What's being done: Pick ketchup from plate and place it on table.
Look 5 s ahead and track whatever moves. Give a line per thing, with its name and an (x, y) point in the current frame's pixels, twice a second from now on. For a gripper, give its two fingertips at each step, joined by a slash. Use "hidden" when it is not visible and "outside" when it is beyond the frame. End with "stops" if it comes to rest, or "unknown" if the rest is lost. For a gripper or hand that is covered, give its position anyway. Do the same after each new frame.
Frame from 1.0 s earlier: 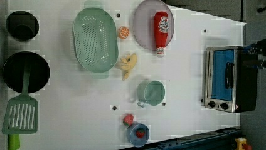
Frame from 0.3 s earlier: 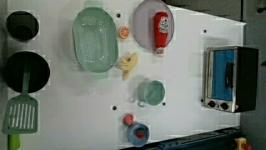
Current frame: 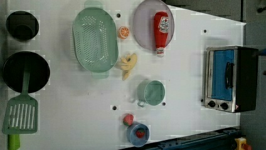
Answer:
red plush ketchup bottle: (161, 32) (161, 32) (161, 32) (161, 31) (162, 30) (162, 29) (168, 30) (190, 27) (223, 43) (222, 60) (188, 77)
black two-finger robot gripper: (255, 53)/(263, 73) (207, 49)/(219, 63) (178, 39)/(192, 47) (168, 35)/(179, 41) (162, 35)/(169, 38) (155, 34)/(159, 36) (159, 35)/(161, 37) (181, 31)/(179, 33) (213, 46)/(212, 48) (213, 62)/(212, 64) (181, 79)/(180, 81)

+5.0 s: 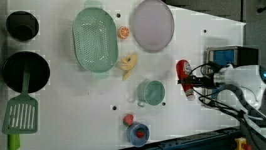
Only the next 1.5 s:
red plush ketchup bottle: (185, 78) (175, 80) (172, 80) (172, 80)
black two-finger robot gripper: (179, 80)/(178, 82) (173, 80)/(175, 81) (195, 72)/(206, 79) (246, 66)/(255, 79)

